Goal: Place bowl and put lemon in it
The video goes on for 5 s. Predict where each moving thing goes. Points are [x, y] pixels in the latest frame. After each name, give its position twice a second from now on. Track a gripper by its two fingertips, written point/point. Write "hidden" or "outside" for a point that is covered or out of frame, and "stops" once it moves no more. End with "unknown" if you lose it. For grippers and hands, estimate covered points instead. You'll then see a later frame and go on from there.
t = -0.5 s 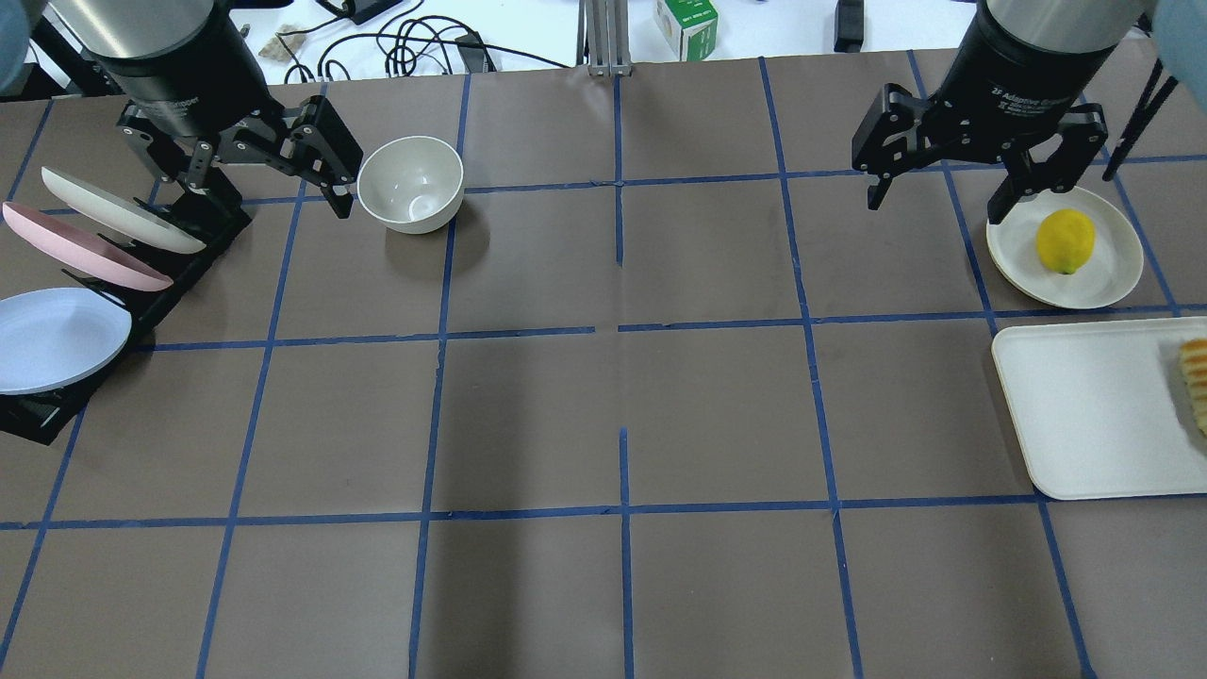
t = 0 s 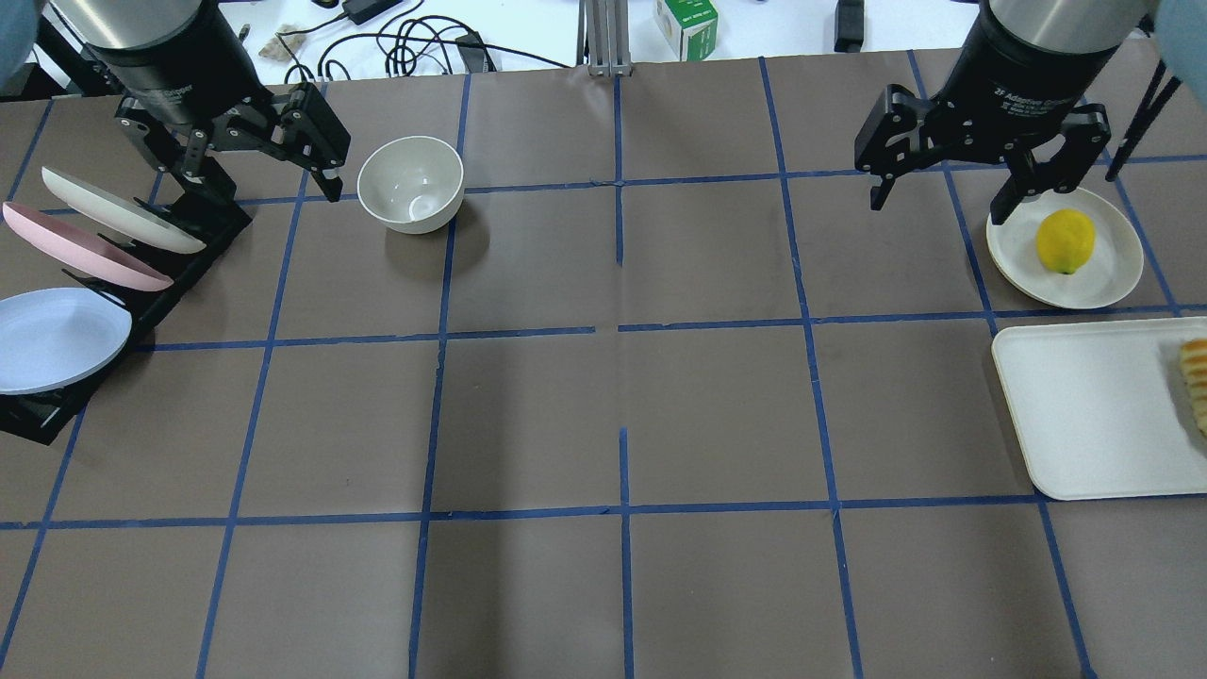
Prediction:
white bowl: [411, 185] [411, 185] [411, 185] [411, 185] [413, 184] [418, 183] [454, 190] [570, 240] [609, 278] [611, 292] [607, 292]
yellow lemon: [1066, 241] [1066, 241] [1066, 241] [1066, 241] [1066, 241] [1066, 241] [1085, 238] [1069, 220] [1007, 209] [906, 208] [801, 222]
robot's left gripper: [240, 198]/[336, 195] [306, 177]/[377, 170] [335, 184]/[395, 180] [339, 193]/[391, 189] [375, 202]/[385, 201] [377, 195]/[377, 195] [397, 200]/[397, 200] [518, 255]/[518, 255] [557, 295]/[557, 295] [560, 304]/[566, 302] [461, 256]/[526, 247]
robot's right gripper: [877, 205]/[987, 218] [940, 191]/[1047, 202] [1036, 176]/[1125, 185] [1045, 204]/[1121, 211] [1039, 229]/[1112, 234] [1035, 240]/[1105, 246] [1065, 242]/[1112, 245] [1051, 220]/[1100, 222] [988, 208]/[1038, 207] [878, 210]/[928, 211] [773, 226]/[822, 226]

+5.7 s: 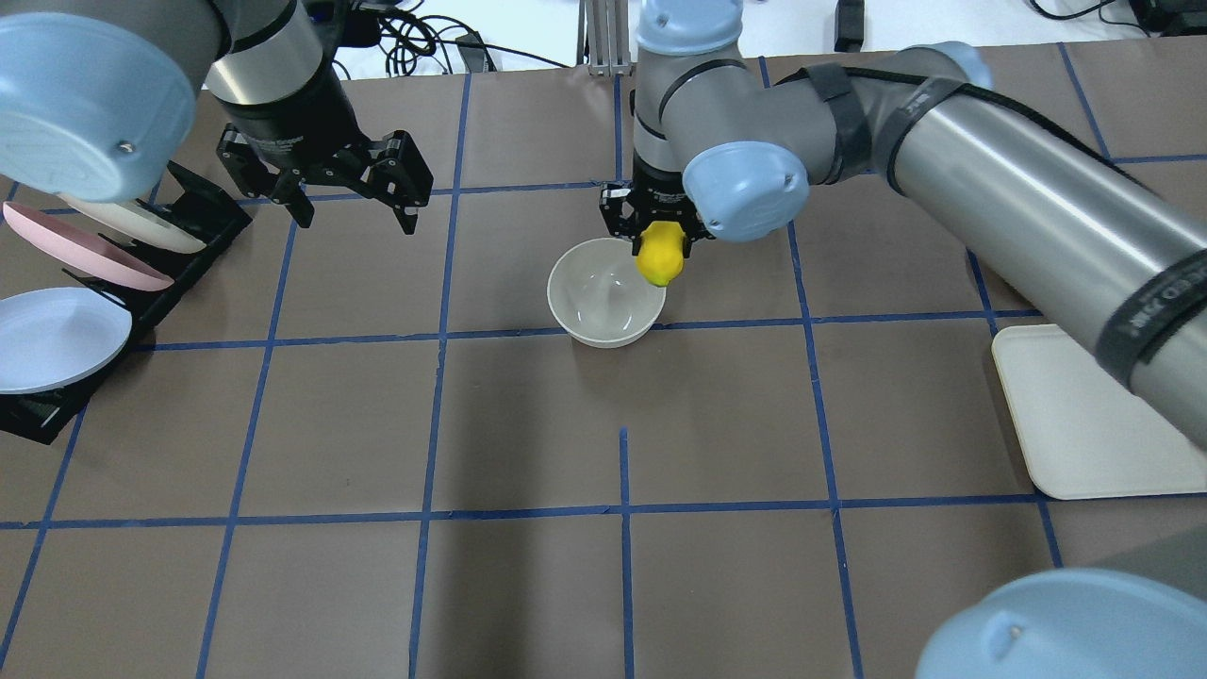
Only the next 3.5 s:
yellow lemon: [660, 253] [631, 280] [605, 304] stops
robot's left gripper: [315, 221]/[408, 226] [273, 219]/[369, 218] [260, 225]/[356, 220] [254, 218]/[352, 214] [237, 221]/[338, 216] stops
robot's right gripper: [639, 252]/[683, 254] [586, 283]/[628, 287] [588, 302]/[629, 306] [589, 304]/[631, 308] [580, 269]/[650, 277] [688, 209]/[769, 217] [814, 212]/[912, 215] [832, 221]/[933, 220]

